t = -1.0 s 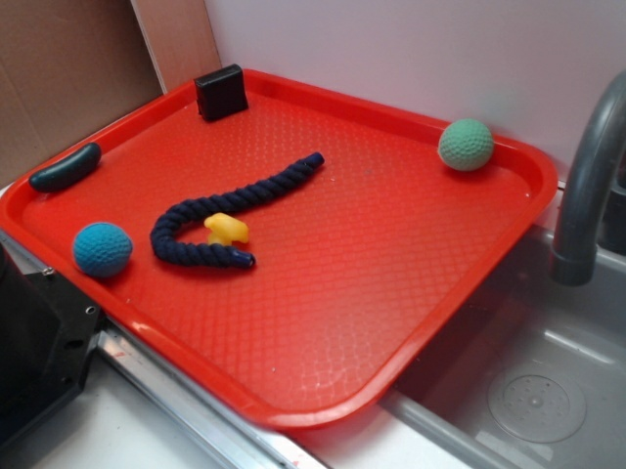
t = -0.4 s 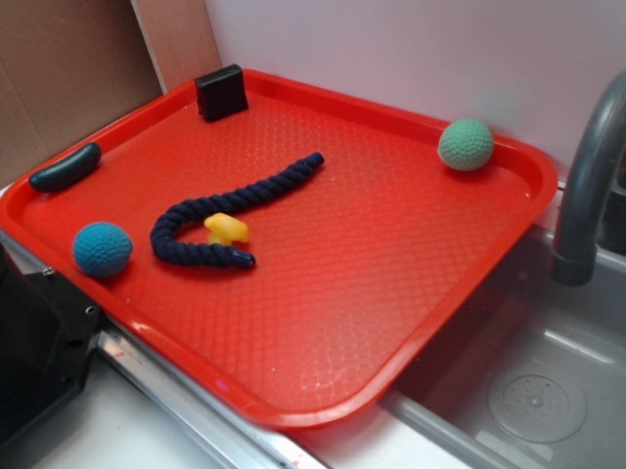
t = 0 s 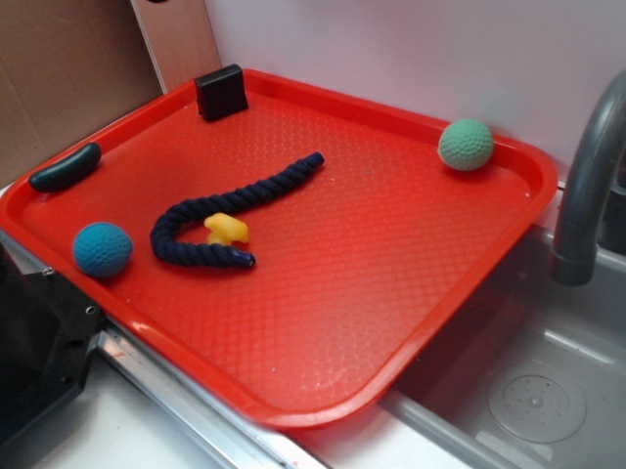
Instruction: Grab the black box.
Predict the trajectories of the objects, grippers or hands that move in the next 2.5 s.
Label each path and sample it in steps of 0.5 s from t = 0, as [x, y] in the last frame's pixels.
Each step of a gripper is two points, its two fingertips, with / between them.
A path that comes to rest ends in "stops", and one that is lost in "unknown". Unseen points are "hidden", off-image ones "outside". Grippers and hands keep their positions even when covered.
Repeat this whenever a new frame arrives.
robot's right gripper: outside outside/[184, 6] [176, 11]/[199, 43] [190, 41]/[210, 72] [211, 65]/[231, 93] [218, 86]/[235, 108]

